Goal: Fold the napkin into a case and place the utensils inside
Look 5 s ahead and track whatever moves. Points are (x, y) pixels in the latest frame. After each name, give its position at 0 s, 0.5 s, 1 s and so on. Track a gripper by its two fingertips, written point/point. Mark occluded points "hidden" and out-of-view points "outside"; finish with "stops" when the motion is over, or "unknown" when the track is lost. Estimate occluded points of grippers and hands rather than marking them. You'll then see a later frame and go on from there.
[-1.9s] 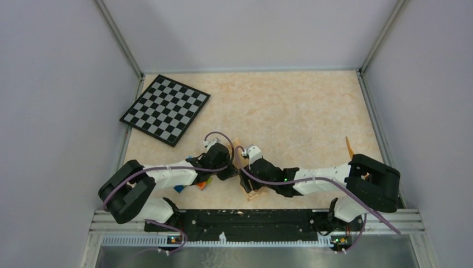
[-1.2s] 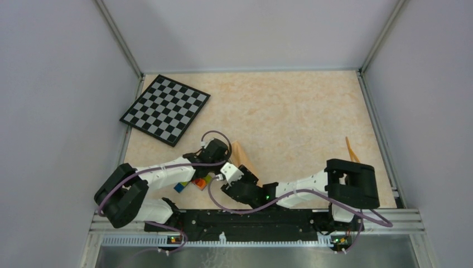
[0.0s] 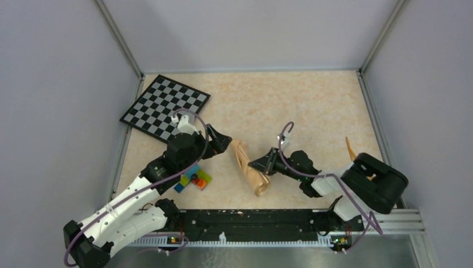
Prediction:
peach cloth napkin: (251, 168) (264, 172) (278, 158) (269, 164) (242, 172) (266, 163) (274, 163) (274, 162) (274, 159) (275, 159) (285, 150)
robot's left gripper: (214, 144)/(230, 138) (232, 152)/(247, 150) (242, 151)/(257, 150) (236, 140)/(250, 139) (213, 140)/(228, 138) (232, 149)/(248, 148) (257, 147)/(264, 146) (265, 139)/(274, 139) (267, 135)/(277, 136) (263, 134)/(274, 135) (260, 135)/(271, 136)
robot's right gripper: (249, 163)/(249, 163) (265, 165)/(265, 165) (282, 155)/(283, 155) (269, 151)/(270, 151) (239, 160)/(239, 160) (275, 157)/(275, 158) (283, 143)/(291, 145) (284, 171)/(286, 172) (283, 169)/(286, 169) (286, 172)/(290, 172) (306, 150)/(310, 152)

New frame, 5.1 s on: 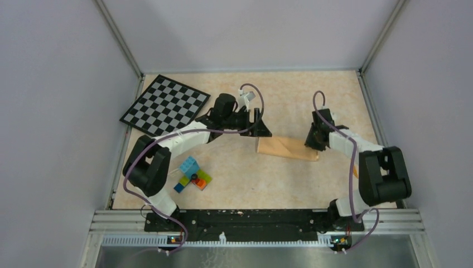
orange plastic spoon: hidden hidden (361, 166) (361, 166) (361, 166) (361, 166) (360, 158) (342, 122) (322, 128) (310, 136) (303, 137)
orange plastic knife: (352, 157) (352, 157) (352, 157) (352, 157) (352, 157) (352, 157) (342, 161) stops
robot's left gripper: (261, 134)/(271, 135) (265, 145)/(275, 143) (262, 148)/(272, 146) (264, 140)/(275, 140) (259, 140)/(270, 140) (258, 142)/(270, 142) (258, 142)/(270, 143) (258, 139)/(270, 139) (260, 141)/(266, 140) (259, 147)/(265, 146) (260, 148)/(264, 147)
robot's right gripper: (307, 145)/(312, 147) (307, 141)/(313, 143) (310, 142)/(316, 144) (346, 125)/(360, 139) (365, 155)/(364, 171) (365, 162)/(363, 173) (366, 160)/(366, 161) (349, 118)/(349, 118) (325, 127)/(325, 127) (316, 135)/(317, 135) (303, 140)/(303, 140)

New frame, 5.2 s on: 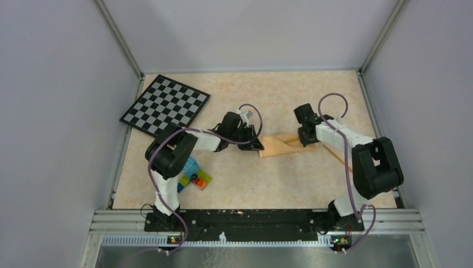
orange plastic spoon: (300, 138) (292, 138) (286, 140) stops
orange plastic knife: (342, 161) (342, 161) (342, 161) (342, 161) (342, 161) (342, 161) (342, 158) (342, 155) (331, 151) (318, 147) (307, 143)
robot's right gripper: (303, 138)/(303, 139) (296, 139)/(296, 139) (285, 137)/(285, 137) (282, 135)/(285, 143) (308, 117)/(321, 136) (350, 152)/(351, 173) (344, 156)/(344, 172) (344, 156)/(344, 156) (351, 147)/(351, 147) (318, 134)/(318, 134) (314, 140)/(314, 141)

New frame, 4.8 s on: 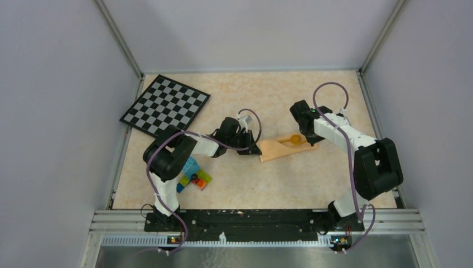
orange plastic knife: (308, 144) (305, 143) (301, 141) (296, 143) (292, 144) (288, 148) stops
robot's right gripper: (316, 138)/(316, 138) (313, 140)/(313, 140) (313, 137)/(313, 137) (308, 139)/(308, 139) (295, 143)/(296, 143) (290, 151)/(290, 151) (288, 143)/(291, 151) (295, 135)/(306, 143) (300, 137)/(305, 141) (305, 144)/(310, 148) (300, 136)/(304, 140)

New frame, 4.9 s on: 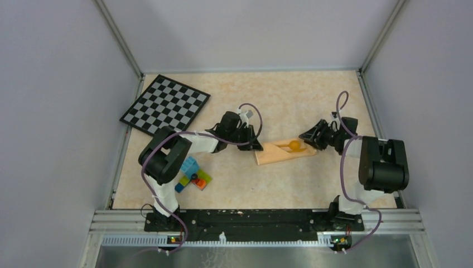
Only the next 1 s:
robot's left gripper: (261, 149)/(263, 149) (254, 134)/(262, 135) (169, 88)/(183, 109)
robot's right gripper: (300, 136)/(305, 140) (293, 112)/(303, 114) (355, 113)/(373, 104)

